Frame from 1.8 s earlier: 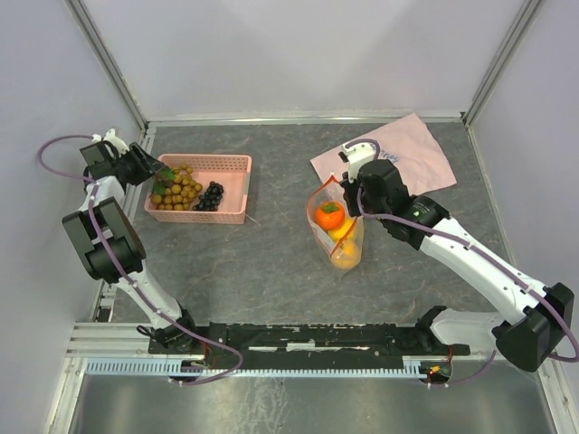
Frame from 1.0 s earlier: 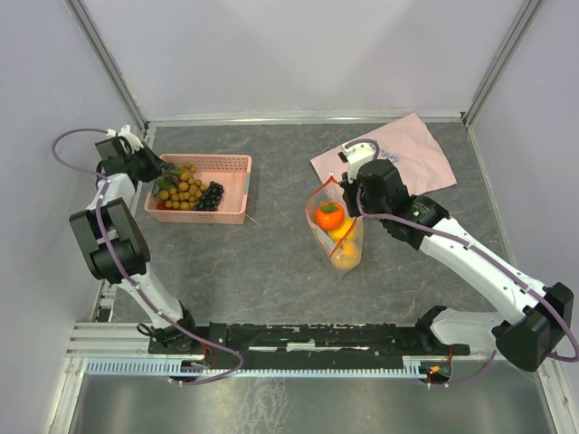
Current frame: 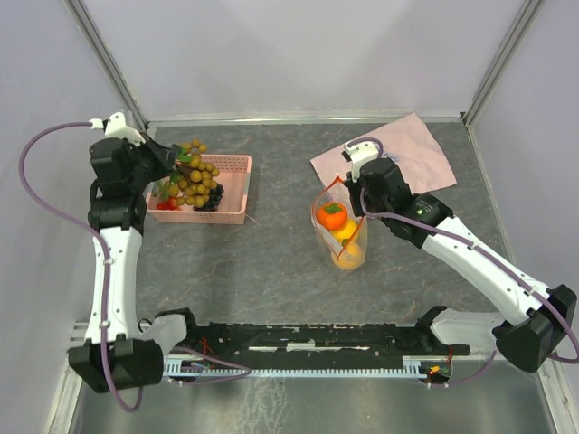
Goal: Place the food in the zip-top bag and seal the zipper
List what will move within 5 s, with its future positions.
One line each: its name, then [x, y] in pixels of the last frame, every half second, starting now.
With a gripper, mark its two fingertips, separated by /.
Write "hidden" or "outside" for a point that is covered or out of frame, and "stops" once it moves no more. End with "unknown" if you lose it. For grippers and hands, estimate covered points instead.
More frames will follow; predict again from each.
bunch of yellow-brown longans: [191, 176] [242, 194] [278, 204] [300, 208] [304, 207] [308, 206] [315, 207] [320, 205] [323, 212] [327, 218] [331, 222]
clear zip-top bag with orange zipper: [340, 226] [342, 227] [343, 229] [343, 231] [344, 231] [345, 231] [346, 231] [345, 231] [350, 230] [353, 228] [355, 227]
orange persimmon with green top: [332, 216] [335, 217] [334, 219] [333, 222] [335, 222] [338, 222] [340, 222] [341, 222] [344, 222] [346, 222] [348, 222]
yellow lemon: [345, 231] [348, 231] [348, 232] [349, 232] [352, 232] [355, 232] [358, 233] [358, 234] [360, 230] [363, 227] [365, 224]
round yellow-orange fruit: [348, 256] [355, 255] [354, 255] [352, 256] [351, 256] [350, 256] [351, 257] [348, 257] [355, 255] [361, 253] [366, 251]
robot's left gripper: [174, 151]/[175, 151] [229, 167]/[229, 167] [266, 181]/[266, 181] [282, 178]/[282, 178] [287, 185]/[287, 185] [283, 190]/[283, 190] [294, 186]/[294, 185] [302, 185]/[303, 185] [310, 196]/[310, 196] [320, 205]/[321, 205] [330, 212]/[331, 212]
robot's right gripper: [352, 195]/[352, 195] [352, 193]/[352, 193] [342, 198]/[342, 198] [338, 199]/[338, 199] [339, 195]/[339, 195] [344, 192]/[344, 192] [338, 195]/[338, 195] [336, 194]/[336, 194] [340, 191]/[340, 191] stops

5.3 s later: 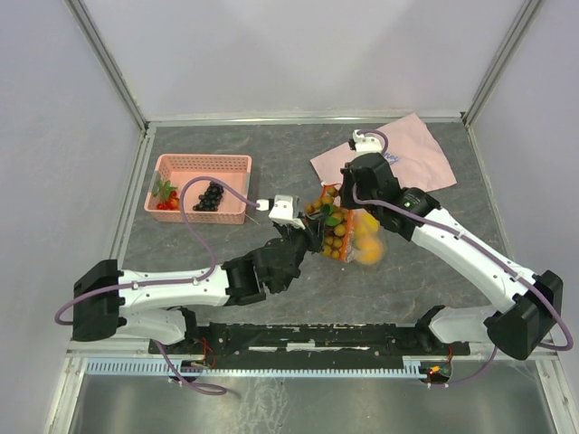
clear zip-top bag with orange zipper: [356, 226] [355, 226] [353, 226] [351, 227] [349, 227] [348, 228] [346, 229] [344, 229] [342, 230] stops
round yellow-orange fruit: [367, 250] [365, 247] [362, 248] [359, 248] [355, 249] [352, 249] [348, 250] [345, 250] [341, 251] [338, 251] [334, 252]
robot's left gripper: [324, 213]/[324, 213] [323, 215]/[324, 215] [329, 216]/[345, 218] [290, 202]/[313, 202] [286, 223]/[302, 223] [299, 230]/[299, 230] [307, 209]/[307, 209] [309, 213]/[309, 213] [310, 212]/[310, 212] [310, 211]/[310, 211] [308, 206]/[308, 206]
robot's right gripper: [341, 191]/[341, 191] [340, 191]/[340, 191] [335, 192]/[335, 192] [334, 192]/[334, 192] [331, 192]/[331, 192] [335, 194]/[335, 194] [347, 191]/[347, 191] [345, 198]/[355, 193] [324, 207]/[330, 203] [325, 210]/[325, 210] [327, 221]/[327, 221]

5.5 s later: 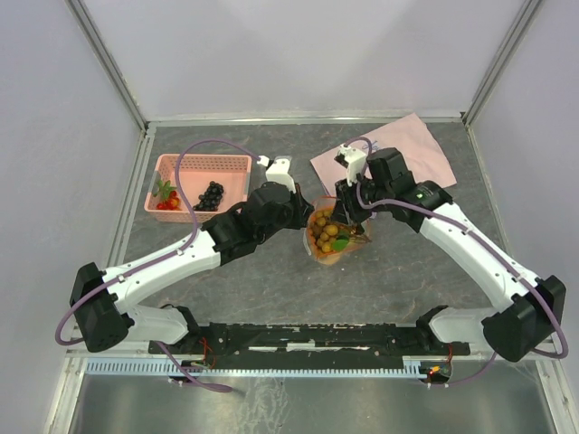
round yellow-orange fruit: [331, 252] [333, 252] [334, 252] [336, 252] [337, 252] [338, 252] [340, 252] [341, 252] stops
robot's left gripper: [312, 207]/[312, 207] [313, 209]/[313, 209] [310, 207]/[310, 207] [306, 204]/[306, 204] [311, 209]/[311, 209] [312, 209]/[312, 209] [313, 209]/[313, 209] [313, 209]/[313, 209] [313, 209]/[313, 209] [309, 207]/[310, 207] [323, 215]/[337, 221]
robot's right gripper: [331, 218]/[335, 215] [360, 216]/[371, 211] [366, 204]/[366, 204] [362, 199]/[362, 199] [355, 211]/[363, 207] [348, 250]/[358, 241] [348, 248]/[361, 237] [364, 229]/[378, 222] [359, 228]/[361, 228] [356, 201]/[356, 201] [352, 207]/[352, 207]

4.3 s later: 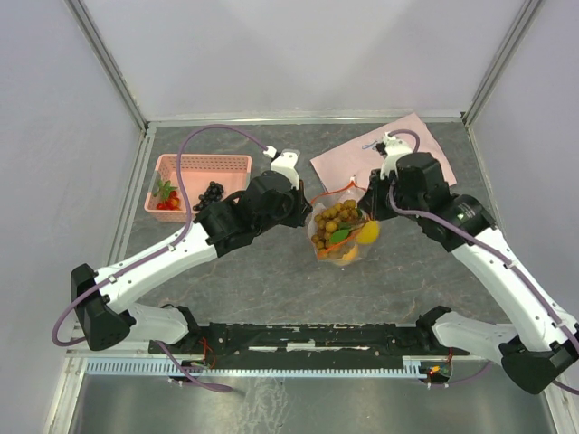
bunch of yellow-brown longans: [336, 225] [335, 227] [335, 230] [334, 232] [334, 234] [333, 236] [333, 238] [332, 240] [332, 243] stops
clear zip-top bag with orange zipper: [342, 226] [342, 227] [342, 229] [343, 230] [343, 231] [343, 232] [343, 234] [344, 235] stops
round yellow-orange fruit: [344, 251] [345, 251] [347, 251] [349, 251] [350, 251] [352, 251] [353, 251] [355, 251] [357, 251] stops
robot's left gripper: [311, 208]/[311, 208] [309, 207]/[319, 210] [337, 219]/[351, 228] [338, 222]/[350, 230] [343, 226]/[349, 230] [340, 221]/[340, 221] [329, 206]/[329, 206] [342, 218]/[342, 218] [328, 224]/[328, 224] [309, 225]/[324, 228] [287, 250]/[302, 250]
robot's right gripper: [359, 203]/[359, 203] [353, 207]/[353, 207] [350, 208]/[350, 208] [348, 210]/[348, 210] [345, 212]/[345, 212] [341, 207]/[341, 207] [339, 213]/[339, 213] [338, 213]/[338, 213] [329, 215]/[329, 215] stops

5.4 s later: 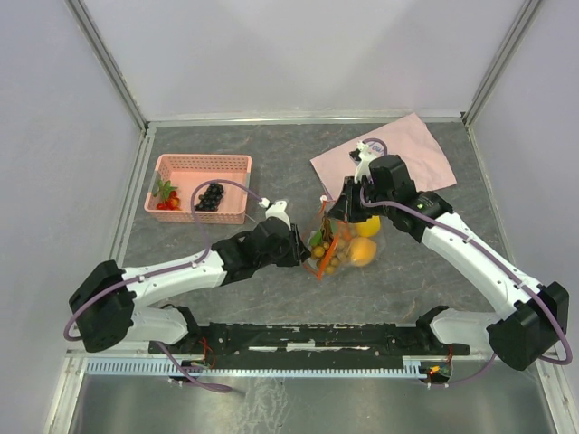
round yellow-orange fruit: [361, 250] [360, 251] [359, 252] [358, 253] [358, 254] [357, 255] [356, 256] [355, 257] stops
robot's left gripper: [304, 253]/[308, 253] [315, 234]/[315, 234] [317, 233]/[317, 233] [317, 233]/[317, 233] [319, 233]/[319, 233] [320, 238]/[320, 238] [310, 237]/[310, 237] [303, 233]/[303, 233] [308, 236]/[308, 236] stops
robot's right gripper: [328, 214]/[328, 214] [348, 203]/[348, 203] [357, 201]/[365, 199] [343, 231]/[352, 231] [332, 222]/[333, 222] [312, 216]/[313, 216] [294, 221]/[294, 221] [323, 209]/[323, 209] [310, 215]/[320, 212] [334, 206]/[348, 201] [346, 206]/[346, 206]

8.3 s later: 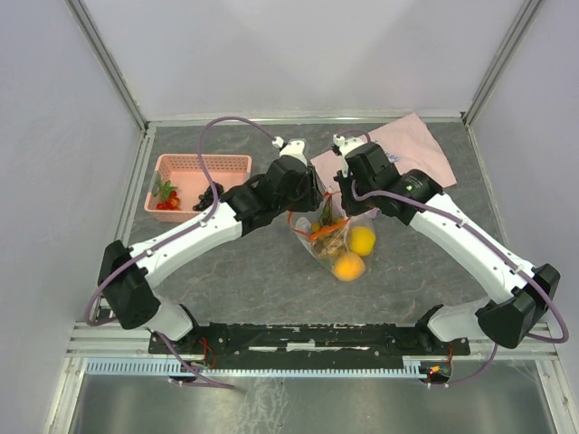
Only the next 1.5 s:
bunch of yellow-brown longans: [328, 235] [344, 223] [350, 224] [348, 229]
clear zip-top bag with orange zipper: [337, 237] [347, 220] [353, 221] [349, 227]
yellow lemon: [361, 241] [357, 204] [375, 212] hidden
round yellow-orange fruit: [347, 266] [369, 233] [378, 230] [375, 235]
robot's left gripper: [310, 197]/[321, 197] [262, 177]/[280, 173] [199, 178]/[218, 166] [193, 187]/[213, 179]
robot's right gripper: [344, 204]/[344, 204] [360, 185]/[360, 185] [362, 186]/[362, 186] [354, 187]/[354, 187]

